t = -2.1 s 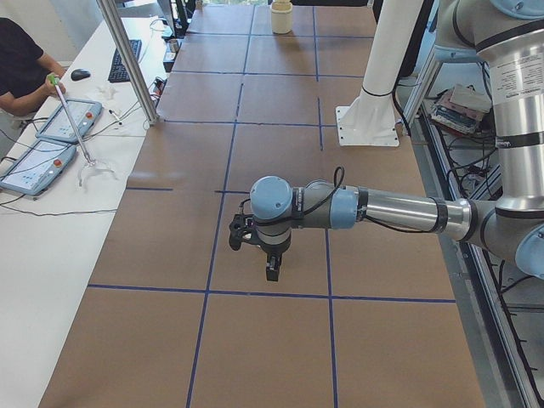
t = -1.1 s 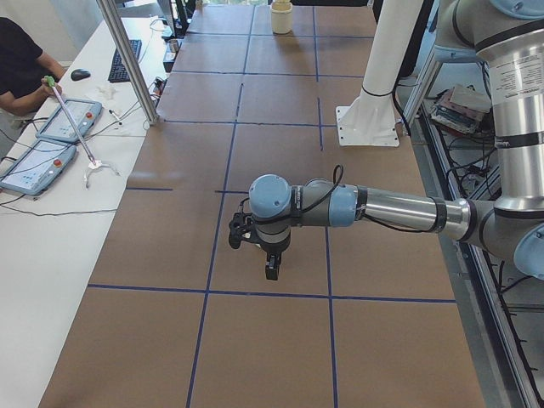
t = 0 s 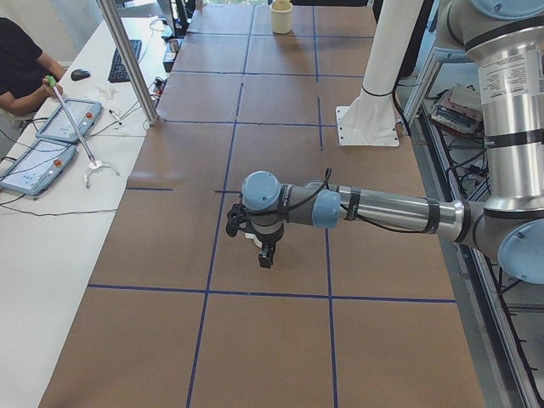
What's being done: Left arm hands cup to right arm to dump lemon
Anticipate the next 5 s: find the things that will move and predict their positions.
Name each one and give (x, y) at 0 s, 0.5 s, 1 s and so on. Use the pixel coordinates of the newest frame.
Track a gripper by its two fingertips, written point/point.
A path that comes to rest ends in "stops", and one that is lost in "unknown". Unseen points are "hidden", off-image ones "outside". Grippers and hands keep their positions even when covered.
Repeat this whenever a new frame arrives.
white mug: (264, 235) (264, 235) (263, 234) (260, 221) (256, 209) (252, 195) (242, 158) (232, 121) (228, 93) (235, 84) (241, 76)
robot's left gripper: (271, 265)/(278, 237) (261, 249)/(265, 224) (261, 249)/(264, 226) (263, 250)/(265, 232) (260, 230)/(260, 229) (248, 189)/(248, 188) (245, 136)/(245, 135) (236, 107)/(236, 106) (227, 92)/(227, 92) (235, 81)/(234, 81) (243, 77)/(243, 76)
robot's right gripper: (295, 4)/outside (293, 6)/outside (291, 7)/(288, 2) (291, 9)/(287, 3) (283, 10)/(278, 5) (266, 19)/(262, 12) (257, 37)/(252, 27) (260, 57)/(254, 46) (256, 72)/(250, 61) (255, 79)/(249, 67) (254, 79)/(249, 67)

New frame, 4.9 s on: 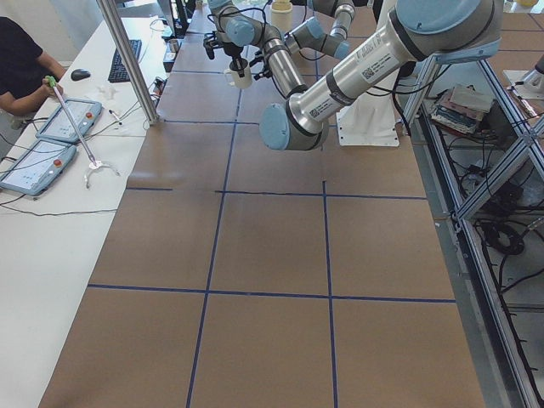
white mug: (241, 76) (243, 75) (245, 74) (247, 74) (250, 75) (251, 75) (252, 76) (253, 76) (254, 76) (260, 45) (266, 18)
robot's left gripper: (242, 77)/(242, 77) (246, 75)/(246, 74) (247, 74)/(246, 74) (249, 75)/(249, 74) (252, 75)/(252, 75) (254, 76)/(254, 75) (254, 75)/(254, 75) (255, 76)/(254, 73) (259, 80)/(255, 65) (258, 86)/(254, 69) (257, 87)/(253, 71)
robot's right gripper: (254, 79)/(249, 67) (254, 80)/(249, 68) (254, 81)/(249, 68) (254, 82)/(248, 69) (253, 82)/(248, 69) (253, 82)/(248, 69) (252, 82)/(248, 70) (253, 83)/(248, 71) (255, 84)/(250, 72) (259, 62)/(255, 51) (265, 35)/(263, 26)

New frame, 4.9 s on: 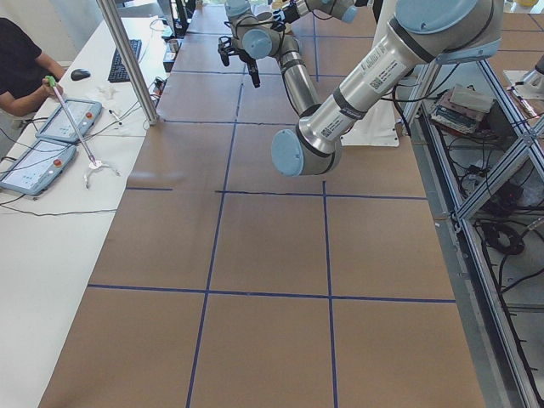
white mug: (265, 19) (272, 14) (278, 8) hidden hidden hidden hidden hidden hidden hidden hidden
robot's right gripper: (263, 38)/(262, 28) (271, 21)/(270, 15) (273, 12)/(273, 9) (279, 5)/(281, 7) outside/(288, 7) outside/(281, 5) outside/(281, 3) outside outside outside outside

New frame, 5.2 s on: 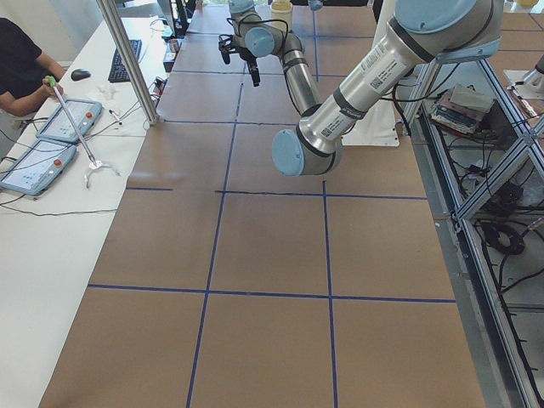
white mug: hidden hidden hidden hidden (238, 57) (240, 63) (243, 68) (245, 73) stops
robot's left gripper: (256, 86)/(251, 70) (257, 86)/(252, 69) (256, 86)/(251, 69) (252, 86)/(248, 69) (244, 80)/(239, 64) (241, 71)/(236, 56) (245, 70)/(241, 57) (250, 72)/(247, 60) (252, 76)/(249, 64) (252, 75)/(250, 68) (251, 73)/(250, 71)
robot's right gripper: outside outside/(252, 1) (232, 3)/(239, 16) (228, 33)/(234, 37) (238, 64)/(240, 59) (242, 79)/(242, 69) stops

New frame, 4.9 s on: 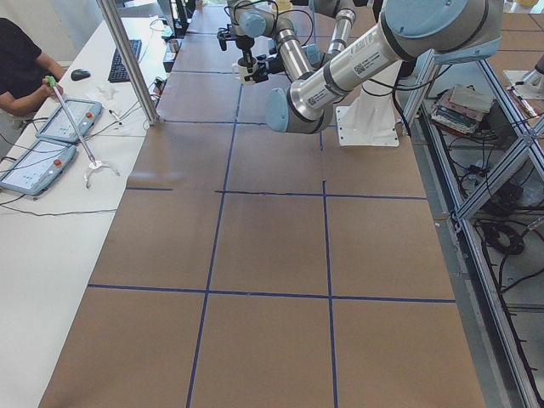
white mug: (246, 72) (247, 71) (247, 76) (244, 92) (242, 107) (245, 140) (256, 194) (254, 207) (253, 220) (252, 227) (252, 227)
robot's left gripper: (251, 73)/(250, 71) (251, 72)/(251, 72) (250, 70)/(250, 70) (242, 67)/(242, 66) (242, 95)/(242, 95) (245, 147)/(245, 146) (258, 200)/(258, 199) (255, 223)/(255, 222) (254, 233)/(254, 231) (255, 232)/(253, 218) (235, 233)/(236, 207)
robot's right gripper: (245, 80)/(245, 68) (248, 82)/(248, 70) (253, 91)/(252, 77) (255, 93)/(254, 79) (253, 88)/(251, 75) (252, 76)/(250, 65) (251, 55)/(250, 48) (252, 29)/(254, 24) (254, 22)/(256, 17) (256, 21)/(258, 16) (267, 13)/(269, 7)

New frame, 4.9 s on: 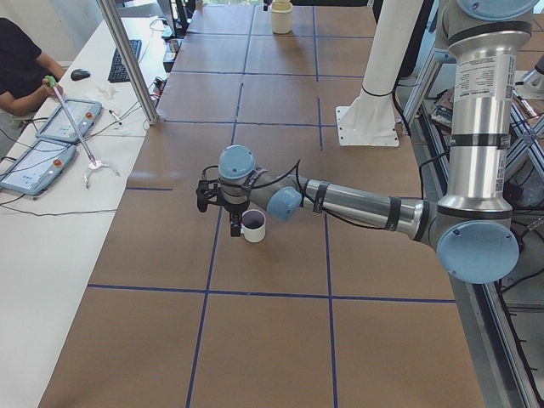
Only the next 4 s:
robot's left gripper: (237, 231)/(237, 206) (229, 253)/(235, 225) (244, 272)/(251, 242) (249, 270)/(255, 240) (251, 266)/(258, 237) (256, 268)/(262, 238) (256, 262)/(262, 233) (257, 263)/(263, 233) (259, 271)/(264, 242)
robot's right gripper: (265, 14)/(267, 9) (284, 10)/(283, 3) (292, 8)/(292, 2) stops

